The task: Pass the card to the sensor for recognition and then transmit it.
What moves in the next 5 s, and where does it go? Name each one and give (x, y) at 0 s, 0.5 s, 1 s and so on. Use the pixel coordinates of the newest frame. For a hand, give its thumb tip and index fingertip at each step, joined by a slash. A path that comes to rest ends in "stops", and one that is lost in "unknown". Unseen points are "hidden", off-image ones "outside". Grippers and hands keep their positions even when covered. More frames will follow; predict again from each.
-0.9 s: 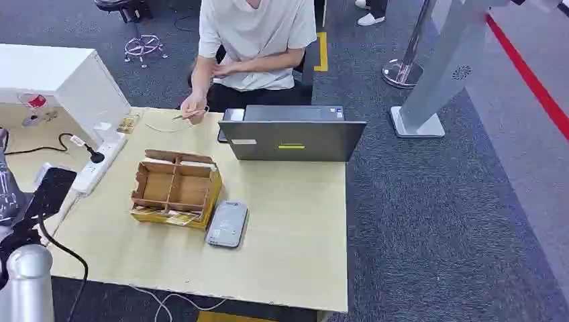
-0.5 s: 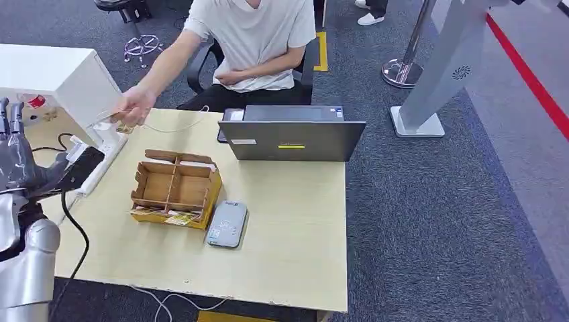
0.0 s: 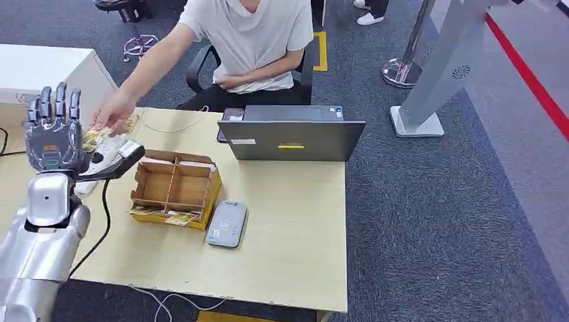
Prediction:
yellow printed card: (94, 137) (122, 138) (149, 139) (196, 169) (247, 205) (235, 207) (235, 213) (215, 170) (195, 128) (175, 86) (238, 85)
five-fingered robot hand: (91, 151)/(76, 90) (120, 146)/(108, 108) (149, 140)/(139, 126) (195, 166)/(187, 157) (245, 201)/(240, 190) (233, 206)/(230, 195) (233, 213)/(231, 204) (207, 187)/(203, 164) (180, 160)/(174, 124) (154, 133)/(146, 84) (201, 205)/(200, 156)
human hand on the left: (96, 127)/(103, 134) (152, 122)/(154, 130) (208, 117)/(205, 126) (218, 114)/(216, 124) (216, 113)/(216, 122) (214, 113)/(216, 120) (215, 114)/(216, 122) (212, 112)/(215, 120) (209, 110)/(215, 118) (205, 108)/(214, 116) (203, 111)/(214, 116)
human hand on the right: (221, 77)/(215, 82) (223, 78)/(216, 83) (224, 78)/(218, 83) (224, 79)/(218, 84) (224, 80)/(218, 85) (225, 80)/(219, 85) (227, 81)/(220, 86) (214, 83)/(209, 88) (201, 85)/(198, 90) (188, 86)/(187, 92) (243, 86)/(241, 92)

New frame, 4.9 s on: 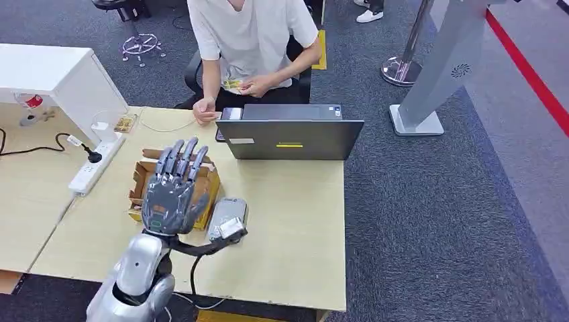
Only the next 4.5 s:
yellow printed card: (236, 84) (245, 89) (249, 89) (249, 87) (249, 87) (250, 86) (249, 86) (251, 74) (246, 89) (246, 87)
yellow printed card: hidden (180, 218) (180, 218) (180, 218) (180, 216) (180, 214) (180, 215) (173, 203) (131, 141) (171, 153)
five-fingered robot hand: (205, 196)/(205, 147) (183, 241)/(179, 192) (169, 243)/(164, 195) (168, 231)/(161, 184) (175, 222)/(170, 190) (172, 216)/(170, 204) (172, 215)/(168, 203) (164, 205)/(160, 194) (118, 146)/(115, 137) (138, 132)/(123, 93)
human hand on the left: (202, 111)/(213, 116) (207, 110)/(215, 116) (211, 110)/(216, 117) (213, 110)/(217, 117) (214, 110)/(217, 117) (214, 109)/(218, 117) (213, 109)/(217, 117) (201, 109)/(212, 116) (147, 107)/(149, 140) (135, 109)/(132, 121)
human hand on the right: (242, 85)/(240, 92) (249, 88)/(246, 94) (251, 86)/(247, 94) (252, 84)/(245, 93) (252, 83)/(244, 93) (252, 83)/(245, 93) (252, 83)/(245, 93) (254, 71)/(243, 82) (249, 85)/(242, 95) (249, 85)/(241, 94)

